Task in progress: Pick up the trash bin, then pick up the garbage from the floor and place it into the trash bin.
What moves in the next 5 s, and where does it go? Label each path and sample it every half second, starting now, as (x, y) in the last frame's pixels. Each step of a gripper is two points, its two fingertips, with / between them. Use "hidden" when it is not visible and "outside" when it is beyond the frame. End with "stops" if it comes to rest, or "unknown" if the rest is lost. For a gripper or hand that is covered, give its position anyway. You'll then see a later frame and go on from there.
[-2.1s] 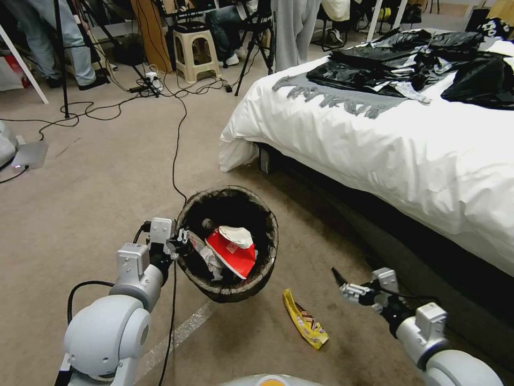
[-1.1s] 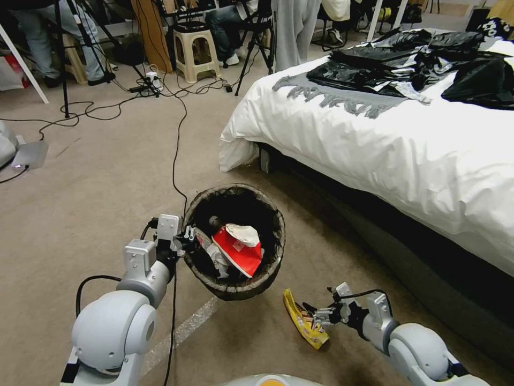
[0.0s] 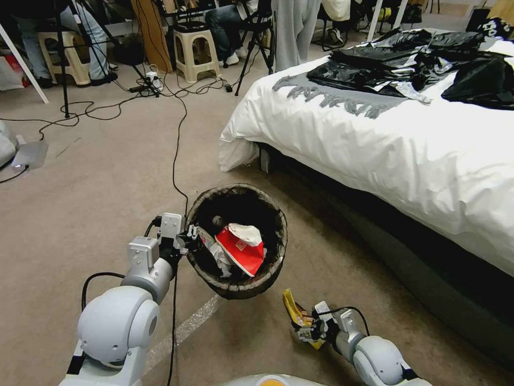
trash bin with black liner: (236, 240) (237, 240) (238, 241) (240, 241) (241, 242) stops
yellow snack wrapper: (305, 321) (305, 321) (303, 320) (305, 314) (311, 285) (314, 224) (306, 174) (267, 184) (248, 211) (243, 228) (236, 249)
robot's left gripper: (195, 214)/(196, 214) (195, 214)/(196, 214) (197, 214)/(198, 214) (198, 214)/(199, 214) (198, 214)/(199, 214) (198, 214)/(199, 215) (202, 215)/(203, 215) stops
robot's right gripper: (317, 309)/(293, 323) (314, 311)/(290, 324) (308, 314)/(292, 322) (302, 314)/(301, 315) (311, 292)/(311, 292) (321, 224)/(321, 224) (306, 173)/(305, 173) (257, 184)/(257, 184) (248, 220)/(248, 220) (248, 223)/(236, 232) (265, 205)/(233, 226)

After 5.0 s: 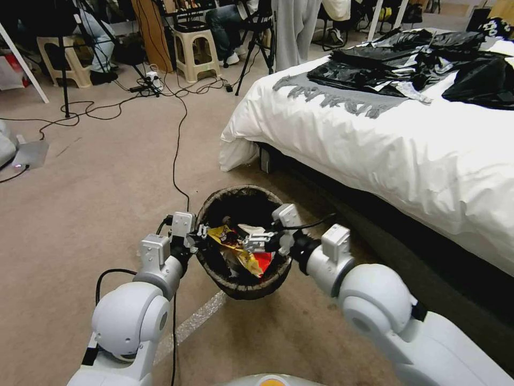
trash bin with black liner: (244, 242) (242, 242) (239, 241) (234, 239) (231, 235) (230, 234) (229, 234) (229, 234) (229, 234) (230, 242) (223, 258)
yellow snack wrapper: (236, 249) (233, 249) (230, 249) (224, 245) (221, 243) (219, 242) (218, 242) (218, 242) (218, 242) (220, 250) (213, 264)
robot's left gripper: (205, 214)/(206, 214) (205, 214)/(206, 215) (197, 214)/(198, 214) (192, 213)/(193, 213) (187, 209)/(188, 210) (186, 208)/(187, 209) (185, 208)/(186, 209) (185, 209)/(186, 209) (185, 209)/(186, 209) (188, 213)/(189, 213) (185, 239)/(186, 239)
robot's right gripper: (265, 205)/(233, 226) (283, 187)/(246, 209) (357, 170)/(314, 183) (388, 210)/(343, 218) (388, 222)/(343, 227) (388, 223)/(343, 228) stops

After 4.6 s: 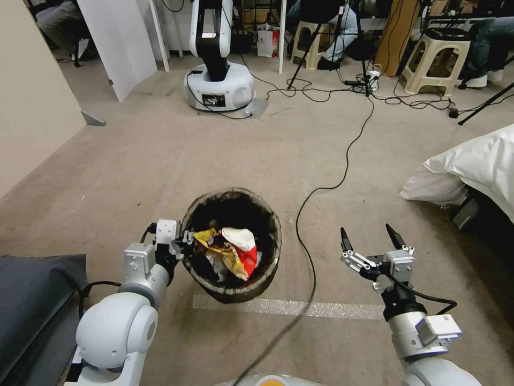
trash bin with black liner: (230, 244) (221, 261) (211, 278) (207, 281) (207, 289) (208, 283) (209, 274) stops
yellow snack wrapper: (221, 252) (211, 267) (202, 283) (198, 286) (195, 291) (200, 280) (208, 266) stops
robot's left gripper: (190, 218)/(190, 218) (183, 244)/(183, 244) (171, 264)/(172, 263) (169, 267)/(170, 267) (167, 268)/(175, 267) (156, 264)/(186, 260) (149, 253)/(186, 248) (143, 224)/(182, 222) (124, 224)/(169, 224) (116, 248)/(164, 247) (116, 249)/(163, 248)
robot's right gripper: (387, 226)/(343, 230) (387, 227)/(343, 230) (387, 229)/(343, 231) (386, 230)/(342, 232) (383, 231)/(340, 233) (381, 230)/(338, 233) (379, 229)/(336, 231) (385, 227)/(341, 228) (407, 244)/(359, 242) (415, 254)/(366, 253) (417, 255)/(367, 254)

